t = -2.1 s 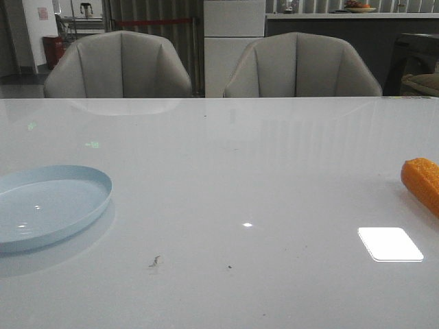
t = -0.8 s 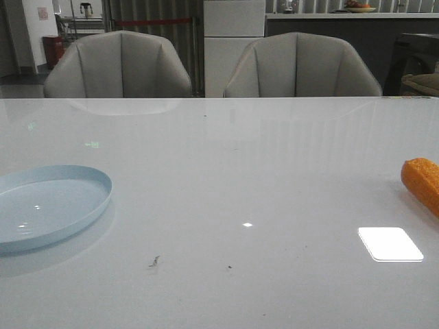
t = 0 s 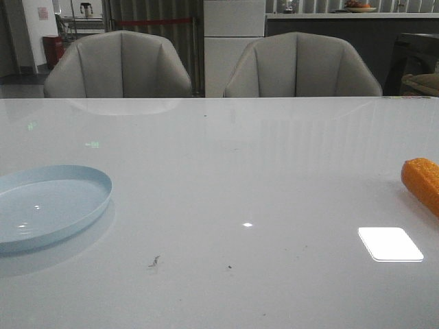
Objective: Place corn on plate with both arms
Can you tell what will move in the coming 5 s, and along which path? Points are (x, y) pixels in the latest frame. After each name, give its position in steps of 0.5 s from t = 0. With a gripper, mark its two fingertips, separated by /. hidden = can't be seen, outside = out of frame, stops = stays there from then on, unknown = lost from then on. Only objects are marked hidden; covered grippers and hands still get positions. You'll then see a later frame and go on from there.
light blue plate: (32, 208) (32, 208) (32, 208) (32, 208) (32, 208) (32, 208) (32, 208) (32, 208) (32, 208) (35, 206) (96, 169)

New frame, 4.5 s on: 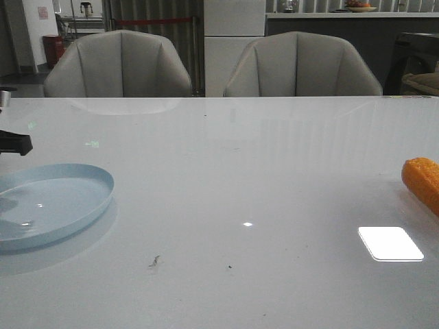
light blue plate: (35, 206) (97, 168) (159, 130) (205, 171) (222, 197) (223, 199) stops
robot's left gripper: outside outside (91, 106)/(99, 105) (157, 147)/(164, 147) (162, 184)/(169, 184) (159, 182)/(174, 183) (138, 174)/(170, 180) (74, 27)/(109, 27) outside outside outside

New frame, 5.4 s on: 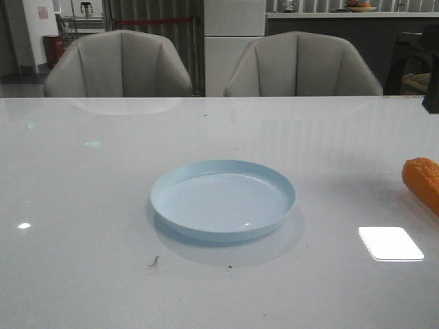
orange corn cob: (434, 191) (436, 190) (425, 181) (394, 158) (364, 136) (282, 133) (250, 177) (234, 194) stops
robot's right gripper: outside (422, 182)/outside (419, 195)/outside (424, 196)/outside (373, 152)/(408, 159) (240, 128)/(272, 131) (210, 186)/(243, 186) (208, 188)/(244, 188) (246, 89)/(282, 92) outside outside

